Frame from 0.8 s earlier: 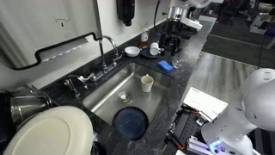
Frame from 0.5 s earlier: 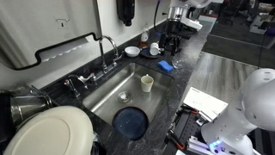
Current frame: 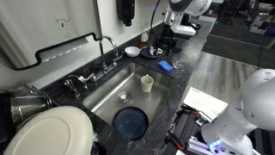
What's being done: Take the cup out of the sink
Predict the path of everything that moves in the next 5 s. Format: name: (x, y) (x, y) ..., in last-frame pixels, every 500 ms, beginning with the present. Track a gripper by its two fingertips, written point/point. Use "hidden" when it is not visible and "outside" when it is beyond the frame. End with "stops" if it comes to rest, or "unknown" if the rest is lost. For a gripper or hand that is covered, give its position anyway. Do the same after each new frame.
gripper: (166, 55)/(155, 55) (164, 62)/(152, 62) (159, 68)/(148, 66) (158, 68)/(147, 66) (157, 69)/(146, 67) (154, 71)/(143, 69) (153, 73)/(142, 72) (152, 75)/(142, 74) (150, 77)/(144, 76) (148, 77)/(146, 76) (148, 77)/(146, 77)

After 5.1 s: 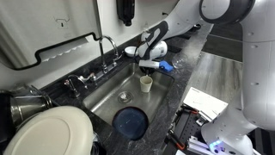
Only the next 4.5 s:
cream mug: (146, 84) (144, 82) (144, 78) (144, 70) (144, 62) (144, 58) (146, 55) stops
gripper: (148, 77)/(146, 77) (147, 75)/(145, 74) (147, 71)/(145, 71) (147, 66)/(145, 65) (148, 56)/(146, 55) (151, 52)/(149, 52) (153, 50)/(151, 50) (154, 50)/(149, 47) (158, 49)/(151, 47) (159, 46)/(151, 43)

